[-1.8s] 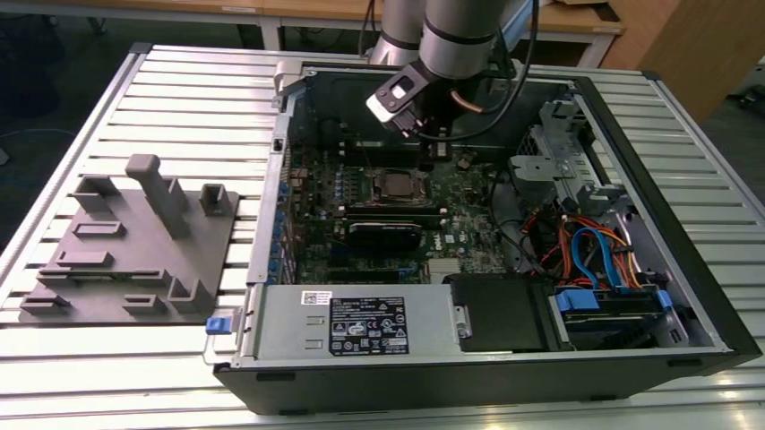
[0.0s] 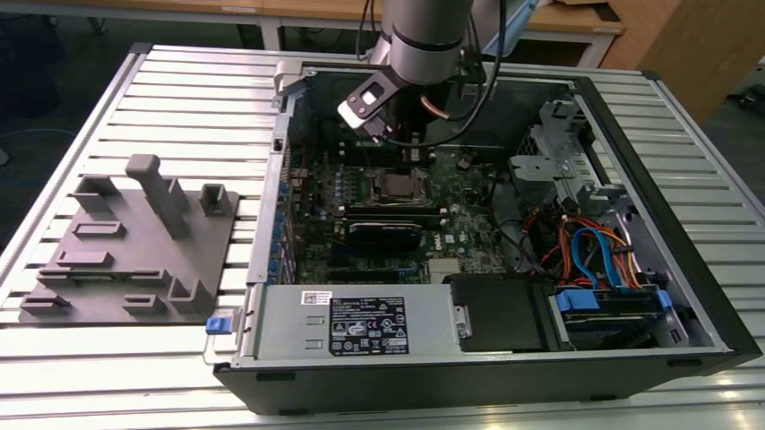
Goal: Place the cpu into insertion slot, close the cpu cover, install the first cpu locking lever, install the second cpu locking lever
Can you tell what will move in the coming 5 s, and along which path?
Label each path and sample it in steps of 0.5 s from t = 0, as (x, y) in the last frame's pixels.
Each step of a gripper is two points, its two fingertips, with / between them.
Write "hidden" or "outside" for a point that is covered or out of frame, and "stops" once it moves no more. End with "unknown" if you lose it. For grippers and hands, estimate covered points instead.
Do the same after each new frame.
gripper: (400, 181)/(400, 181) (397, 183)/(397, 183) (393, 185)/(393, 185) (389, 187)/(389, 186) (386, 188)/(386, 188) stops

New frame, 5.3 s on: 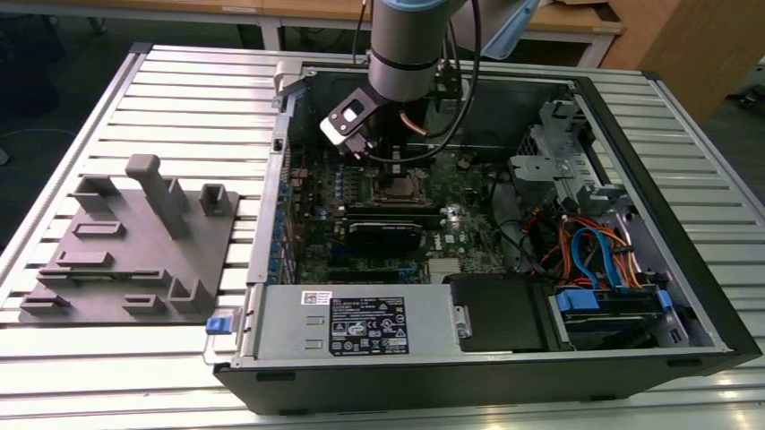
gripper: (384, 191)/(384, 191) (393, 191)/(393, 191) (398, 191)/(398, 191) (399, 191)/(399, 191) (399, 191)/(399, 190) stops

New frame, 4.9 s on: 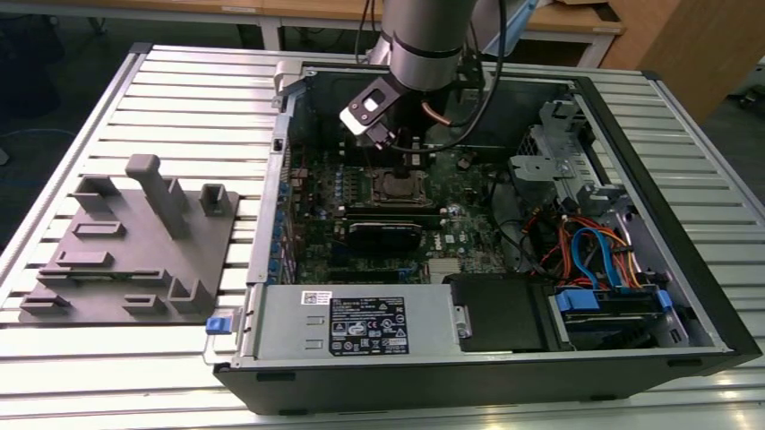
gripper: (400, 185)/(400, 185) (400, 183)/(400, 183) (400, 182)/(400, 181) (400, 179)/(400, 179) (401, 176)/(401, 176) (402, 173)/(401, 173) stops

